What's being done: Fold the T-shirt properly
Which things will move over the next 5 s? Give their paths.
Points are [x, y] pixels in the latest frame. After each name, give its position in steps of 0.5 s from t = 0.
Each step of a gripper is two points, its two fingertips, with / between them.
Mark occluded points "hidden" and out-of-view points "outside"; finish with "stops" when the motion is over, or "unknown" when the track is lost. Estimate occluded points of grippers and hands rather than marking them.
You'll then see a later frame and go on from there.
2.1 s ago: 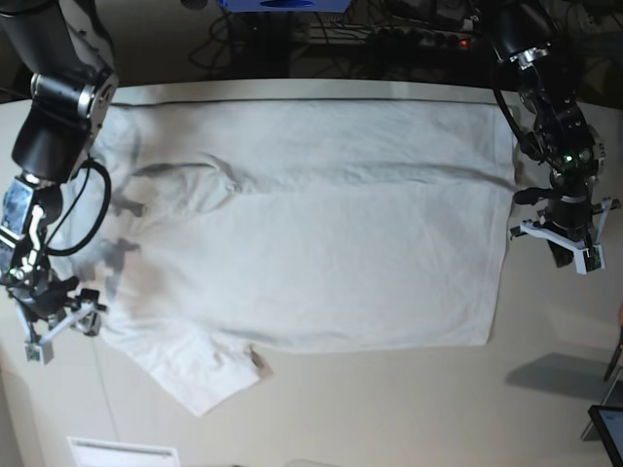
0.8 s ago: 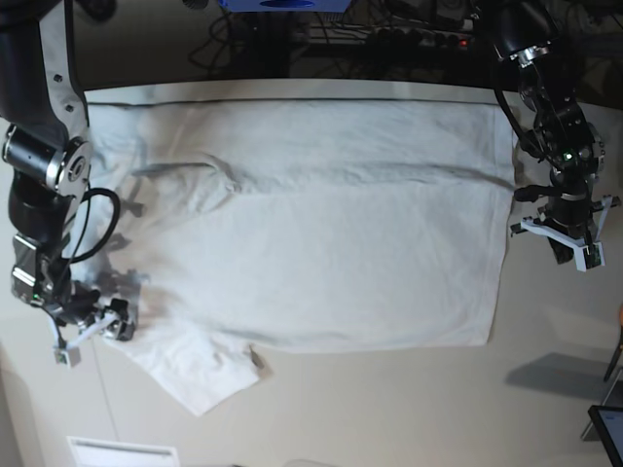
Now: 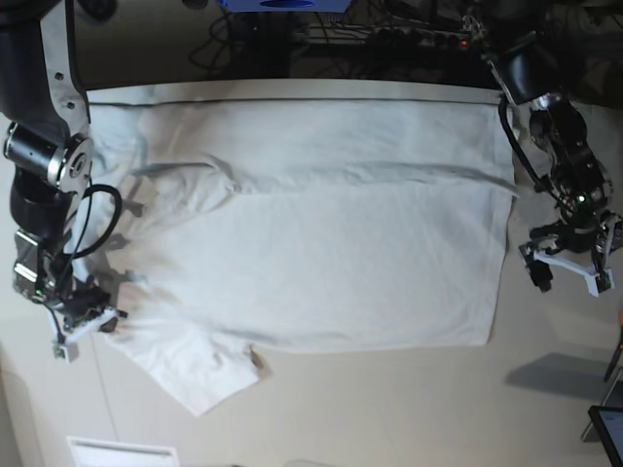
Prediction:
white T-shirt: [280, 233] [280, 233] [280, 233] [280, 233] [281, 233] [281, 233] [280, 234] [278, 233] [274, 228] [273, 214] [271, 209]
robot's left gripper: [583, 259]/[534, 279] [542, 302]/[500, 325] [503, 322]/[460, 342] [492, 325]/[449, 345] [470, 332]/[466, 334] [484, 338]/[482, 339] [481, 327]/[479, 327] [484, 321]/[481, 321] [486, 309]/[483, 309] [490, 279]/[487, 278] [486, 255]/[483, 255]
robot's right gripper: [116, 324]/[113, 323] [117, 324]/[114, 324] [117, 324]/[114, 323] [116, 322]/[114, 322] [116, 322]/[114, 321] [121, 329]/[119, 328] [109, 339]/[107, 338] [100, 337]/[98, 336] [78, 320]/[76, 319] [89, 295]/[87, 295] [92, 280]/[90, 280]

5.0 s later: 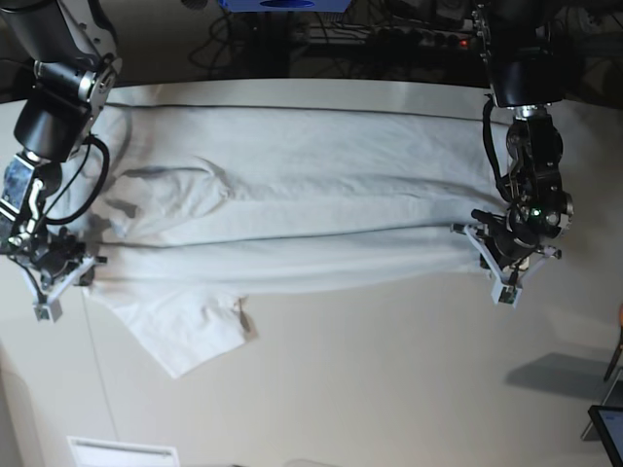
robot's right gripper: [92, 280]/[90, 280] [57, 296]/[37, 290] [142, 348]/[120, 350] [179, 351]/[145, 354] [192, 344]/[158, 345] [167, 340]/[163, 341] [168, 342]/[167, 342] [182, 344]/[165, 347] [227, 340]/[206, 351] [241, 338]/[211, 349] [192, 351]/[156, 360]

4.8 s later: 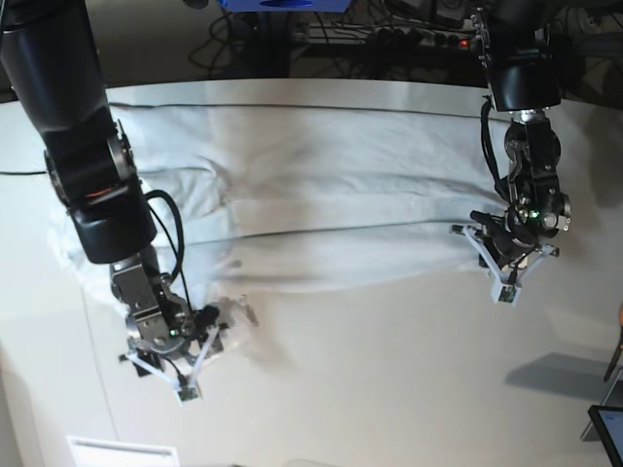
robot's left gripper: [484, 256]/[481, 255] [484, 255]/[481, 255] [484, 255]/[481, 255] [484, 255]/[481, 255] [487, 269]/[484, 268] [486, 263]/[483, 262] [486, 263]/[483, 262] [485, 257]/[482, 256] [485, 257]/[482, 257] [488, 264]/[485, 264] [490, 265]/[487, 264]
robot's right gripper: [211, 356]/[175, 367] [207, 348]/[172, 359] [204, 346]/[182, 353] [189, 346]/[188, 346] [186, 349]/[185, 349] [175, 382]/[151, 380] [172, 356]/[140, 354] [178, 351]/[146, 351] [162, 351]/[160, 351] [166, 363]/[164, 363] [146, 349]/[144, 349]

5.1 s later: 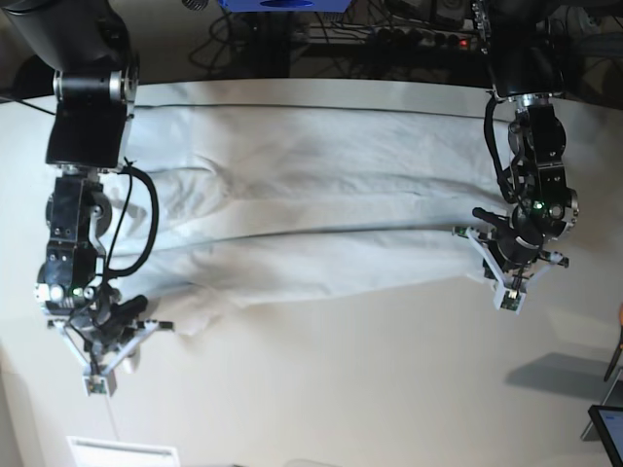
white T-shirt: [270, 205] [272, 199] [274, 193] [277, 186] [278, 182] [278, 180] [278, 179] [279, 179] stops
robot's left gripper: [490, 266]/[487, 265] [480, 260]/[477, 259] [486, 239]/[483, 237] [493, 233]/[490, 232] [493, 225]/[490, 223] [495, 219]/[492, 217] [482, 208]/[479, 206] [483, 209]/[480, 207] [511, 240]/[493, 230] [495, 205]/[478, 195] [503, 196]/[502, 196]
robot's right gripper: [139, 349]/[137, 349] [142, 300]/[140, 300] [130, 262]/[128, 262] [106, 236]/[104, 236] [103, 233]/[101, 232] [100, 216]/[98, 216] [102, 204]/[98, 203] [100, 205]/[78, 198] [51, 206]/[33, 193] [58, 220]/[38, 209] [124, 216]/[121, 216]

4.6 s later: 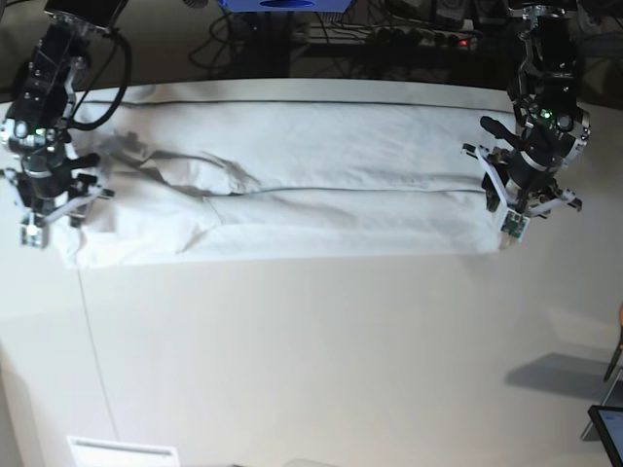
white T-shirt: [282, 181] [283, 182] [284, 196] [283, 219] [282, 224] stops
robot's left gripper: [506, 208]/[489, 199] [496, 195]/[495, 195] [449, 195]/[448, 195] [451, 217]/[450, 217] [466, 236]/[466, 236] [602, 216]/[577, 227] [555, 243]/[526, 253] [525, 238]/[497, 253] [491, 254]/[457, 264] [458, 251]/[455, 252] [473, 260]/[470, 261]
robot's right gripper: [87, 223]/[64, 218] [124, 214]/[122, 215] [141, 204]/[139, 204] [137, 224]/[135, 224] stops

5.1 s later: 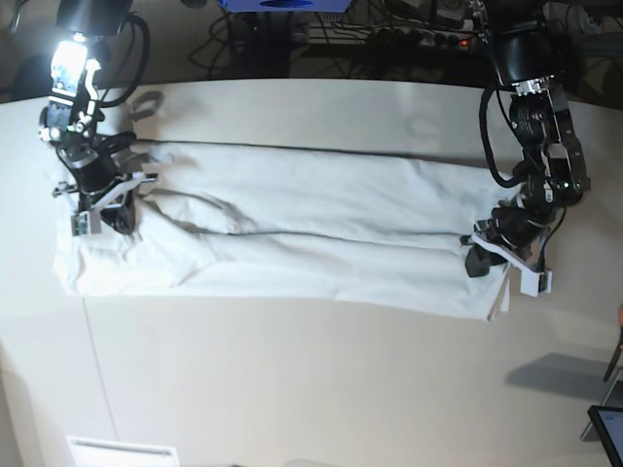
white T-shirt: [283, 227] [263, 225] [243, 223] [232, 222] [227, 222] [226, 221] [228, 220] [228, 220] [231, 220] [245, 219] [266, 219]
robot's left gripper: [471, 264]/[468, 265] [395, 264]/[391, 263] [336, 253]/[332, 253] [316, 252]/[313, 252] [307, 253]/[287, 254] [253, 270]/[235, 267] [315, 238]/[315, 238] [347, 228]/[347, 228] [354, 236]/[354, 236] [383, 225]/[382, 225] [416, 240]/[416, 240]
robot's right gripper: [133, 224]/[131, 224] [133, 224]/[131, 224] [133, 224]/[131, 224] [133, 224]/[131, 224] [133, 224]/[131, 224] [132, 224]/[130, 224] [133, 224]/[131, 224] [133, 224]/[131, 224] [132, 225]/[130, 225] [83, 245]/[61, 240] [93, 252]/[78, 244]

